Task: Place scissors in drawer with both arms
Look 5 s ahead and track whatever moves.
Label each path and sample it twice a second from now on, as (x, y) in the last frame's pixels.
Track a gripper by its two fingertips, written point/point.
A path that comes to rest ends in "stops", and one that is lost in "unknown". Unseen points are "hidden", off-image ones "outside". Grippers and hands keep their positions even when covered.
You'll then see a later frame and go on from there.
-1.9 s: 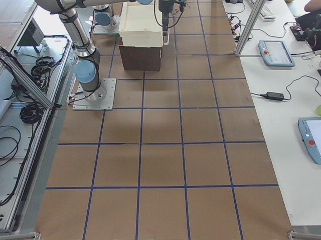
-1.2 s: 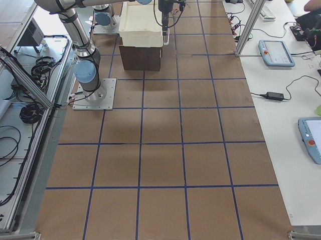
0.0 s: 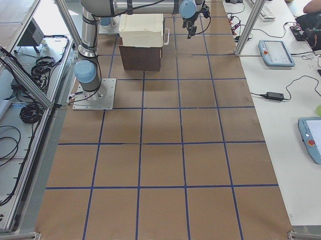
robot's left gripper: outside outside outside outside (168, 2)/(177, 4) (170, 9)/(179, 9) (169, 12)/(178, 12) (168, 14)/(176, 14) (169, 15)/(175, 15) (171, 14)/(175, 14) (174, 10)/(178, 10)
robot's right gripper: (184, 29)/(189, 39) (181, 32)/(190, 40) (172, 33)/(182, 40) (169, 34)/(178, 42) (168, 36)/(177, 45) (167, 38)/(176, 46) (166, 37)/(174, 46) (166, 37)/(174, 46) (167, 38)/(175, 46) (168, 38)/(177, 47) (170, 39)/(179, 47)

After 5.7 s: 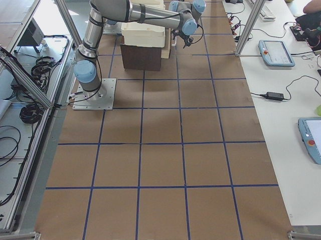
wooden drawer with white handle: (160, 42) (162, 42) (164, 42) (166, 42) (168, 42) (170, 42) stops
robot's right gripper: (174, 40)/(183, 48) (176, 41)/(185, 48) (178, 41)/(187, 49) (180, 41)/(189, 49) (182, 41)/(191, 49) (183, 41)/(193, 49) (185, 41)/(194, 49) (186, 40)/(195, 48) (186, 38)/(195, 46) (191, 29)/(201, 38) (180, 26)/(189, 36)

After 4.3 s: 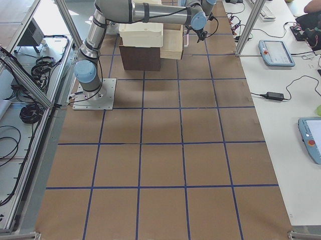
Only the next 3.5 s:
robot's left gripper: (179, 3)/(183, 2) (176, 6)/(181, 5) (174, 13)/(179, 12) (176, 23)/(181, 22) (174, 30)/(179, 30) (171, 31)/(180, 30) (172, 22)/(184, 20) outside
robot's right gripper: (189, 33)/(199, 41) (187, 27)/(196, 37) (173, 30)/(179, 41) (168, 35)/(170, 45) stops

